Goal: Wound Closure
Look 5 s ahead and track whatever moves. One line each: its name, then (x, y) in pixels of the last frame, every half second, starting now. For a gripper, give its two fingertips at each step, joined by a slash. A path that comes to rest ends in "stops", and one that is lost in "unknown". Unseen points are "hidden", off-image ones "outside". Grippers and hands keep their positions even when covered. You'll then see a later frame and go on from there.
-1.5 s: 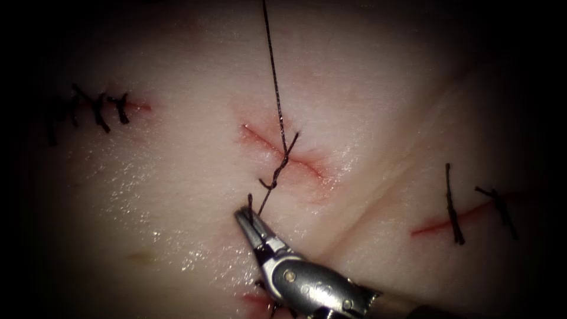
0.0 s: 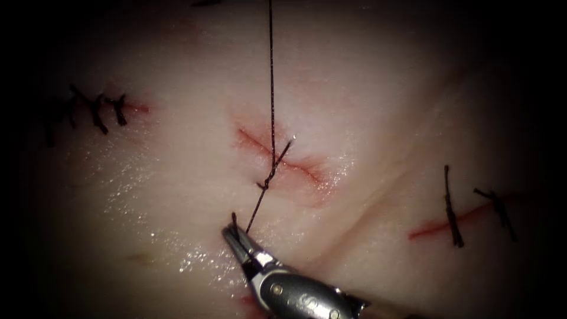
curved suture needle: (206, 3) (180, 60) (154, 118) (131, 166) (125, 176) (142, 176) (160, 177) (166, 177) (155, 177) (150, 175) (125, 211)
black suture thread: (273, 124) (272, 137) (270, 149) (269, 159) (270, 156) (274, 158) (278, 160) (278, 161) (268, 166) (267, 166) (261, 171)
short black suture tail: (241, 231) (244, 226) (248, 220) (251, 215) (252, 215) (254, 215) (256, 214) (257, 214) (257, 214) (257, 214) (263, 201)
left gripper: outside outside outside (188, 61)/(190, 72) (185, 83)/(188, 94) (207, 87)/(209, 97) (228, 90)/(231, 101) (237, 91)/(239, 103) (226, 92)/(228, 104) (220, 90)/(221, 101) (194, 129)/(196, 141)
right gripper: (224, 230)/(233, 225) (230, 219)/(237, 212) (235, 207)/(241, 199) (243, 187)/(248, 178) (257, 146)/(262, 136) (255, 160)/(257, 150) (253, 175)/(252, 164) (258, 195)/(254, 184) (255, 224)/(239, 198) (265, 245)/(237, 202) (266, 224)/(247, 194)

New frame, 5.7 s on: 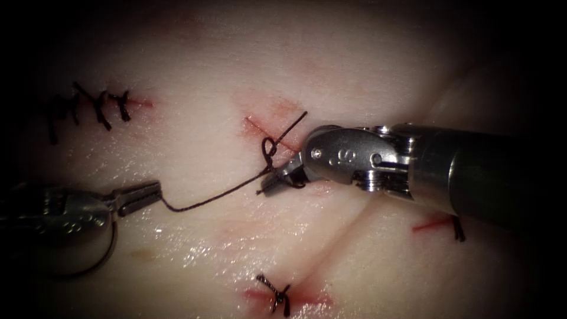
curved suture needle: (90, 261) hidden hidden hidden hidden hidden hidden hidden hidden (108, 94) (123, 123)
black suture thread: (252, 178) (248, 191) (226, 229) (230, 230) (224, 223) (221, 221) (212, 210) (251, 171) (307, 134) (311, 151) (319, 157)
short black suture tail: (271, 184) (276, 173) (297, 139) (310, 119) (308, 110) (307, 109) (321, 112) (327, 113) stops
left gripper: (159, 185)/(161, 196) (144, 261)/(147, 272) outside outside outside outside (75, 270)/(81, 286) (143, 195)/(147, 211) (239, 90)/(241, 105) (266, 102)/(267, 115) (281, 142)/(282, 154)
right gripper: (267, 194)/(261, 183) (274, 183)/(269, 173) (295, 144)/(291, 136) (307, 116)/(304, 107) (307, 107)/(303, 98) (305, 105)/(301, 97) (325, 108)/(326, 73) (299, 122)/(302, 88) (252, 143)/(256, 133) (266, 142)/(270, 132) (288, 125)/(296, 116)

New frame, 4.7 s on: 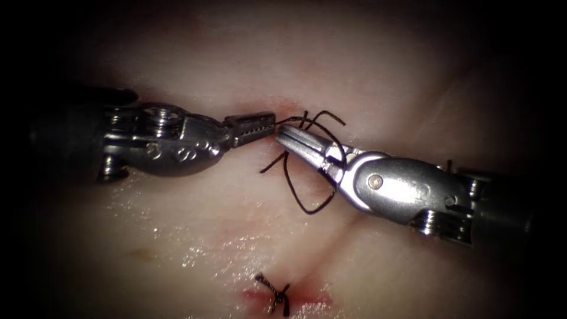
curved suture needle: (108, 94) (133, 142) (134, 140) (136, 139) (136, 138) (131, 138) hidden hidden (188, 16) hidden hidden
black suture thread: (312, 159) (323, 155) (322, 157) (320, 158) (318, 158) (313, 152) (291, 135) (269, 119) (279, 101) (278, 97) (276, 97)
short black suture tail: (329, 114) (329, 114) (327, 114) (326, 114) (323, 111) (311, 97) (294, 114) (278, 131) (274, 167) (274, 186) (283, 187)
left gripper: (274, 117)/(276, 129) (285, 159)/(287, 170) (286, 159)/(288, 169) (287, 158)/(288, 168) (287, 157)/(288, 168) (282, 157)/(283, 168) (258, 107)/(259, 118) (234, 57)/(235, 68) outside outside outside
right gripper: (276, 137)/(281, 128) (296, 116)/(306, 109) (295, 122)/(311, 116) (295, 129)/(316, 124) (294, 129)/(318, 125) (296, 103)/(309, 100) (283, 123)/(294, 119) (269, 142)/(279, 137) (262, 169)/(271, 165) (266, 184)/(274, 181) (274, 185)/(282, 180)

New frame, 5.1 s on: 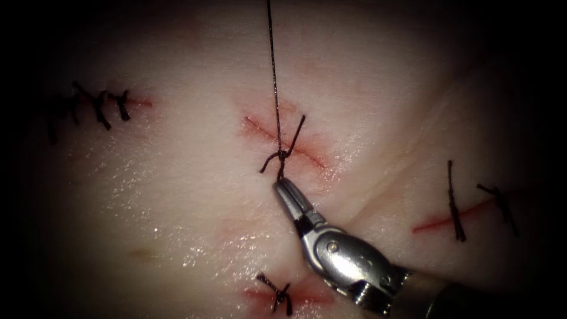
curved suture needle: hidden hidden (120, 53) (100, 82) (92, 107) (90, 130) (87, 142) (84, 155) (78, 186) (113, 268) (133, 285)
black suture thread: (276, 97) (277, 99) (295, 93) (277, 95) (255, 104) (250, 109) (248, 111) (247, 109) (245, 142) (282, 245) (372, 258)
short black suture tail: (285, 186) (295, 190) (324, 178) (327, 173) (326, 163) (329, 154) (328, 150) (329, 152) stops
left gripper: outside outside outside (172, 0)/(178, 0) (170, 0)/(176, 6) (171, 4)/(178, 19) (169, 10)/(175, 28) (168, 21)/(175, 40) (157, 60)/(165, 79) (188, 171)/(196, 191) (265, 233)/(268, 245)
right gripper: (276, 184)/(283, 179) (257, 227)/(297, 189) (261, 198)/(297, 166) (260, 163)/(305, 132) (237, 136)/(282, 106) (226, 125)/(271, 95) (214, 119)/(259, 87) (225, 100)/(241, 89) (251, 124)/(266, 112) (344, 228)/(389, 186) (466, 231)/(473, 220)

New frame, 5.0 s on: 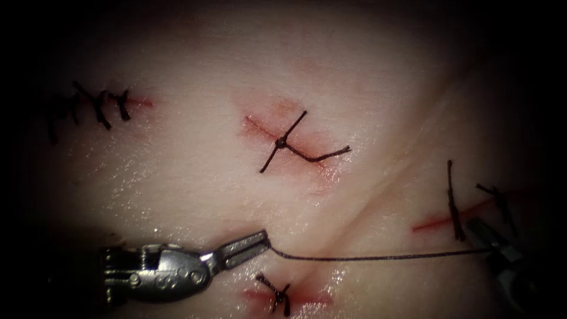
curved suture needle: (133, 285) (133, 284) (128, 285) (123, 286) stops
black suture thread: (372, 258) (359, 278) (316, 274) (299, 273) stops
short black suture tail: (332, 155) (332, 155) (332, 155) (332, 155) (332, 155) (332, 155) (328, 150) (317, 150) (286, 175) (280, 171) (273, 160)
left gripper: (265, 233)/(268, 245) (273, 243)/(274, 253) (237, 236)/(241, 272) (266, 219)/(272, 274) (312, 163)/(324, 209) (339, 136)/(352, 175) (339, 133)/(347, 157) (328, 139)/(332, 149) (296, 167)/(301, 178) (291, 163)/(295, 175) (285, 152)/(288, 162)
right gripper: (466, 231)/(473, 220) (478, 243)/(509, 206) (466, 240)/(500, 198) (441, 242)/(482, 199) (406, 240)/(450, 196) (396, 240)/(440, 195) (386, 239)/(428, 193) (371, 233)/(409, 184) (338, 207)/(362, 152) (286, 186)/(299, 130) (280, 175)/(292, 120)

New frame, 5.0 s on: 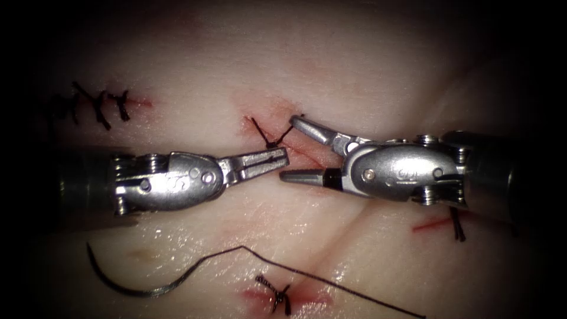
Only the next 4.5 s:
short black suture tail: (273, 160) (270, 165) (267, 169) (264, 173) (265, 177) (267, 182) (271, 189) (260, 198) (198, 211) (189, 210)
left gripper: (285, 152)/(288, 162) (286, 160)/(288, 171) (287, 168)/(288, 179) (286, 175)/(286, 186) (292, 181)/(291, 192) (297, 188)/(295, 198) (300, 196)/(298, 206) (288, 208)/(286, 217) (227, 227)/(223, 241) (215, 215)/(210, 246)
right gripper: (280, 175)/(292, 120) (262, 178)/(267, 122) (243, 180)/(243, 125) (230, 181)/(226, 129) (229, 180)/(229, 134) (226, 177)/(227, 140) (218, 172)/(218, 151) (229, 178)/(231, 160) (311, 225)/(322, 169) (366, 239)/(380, 181)

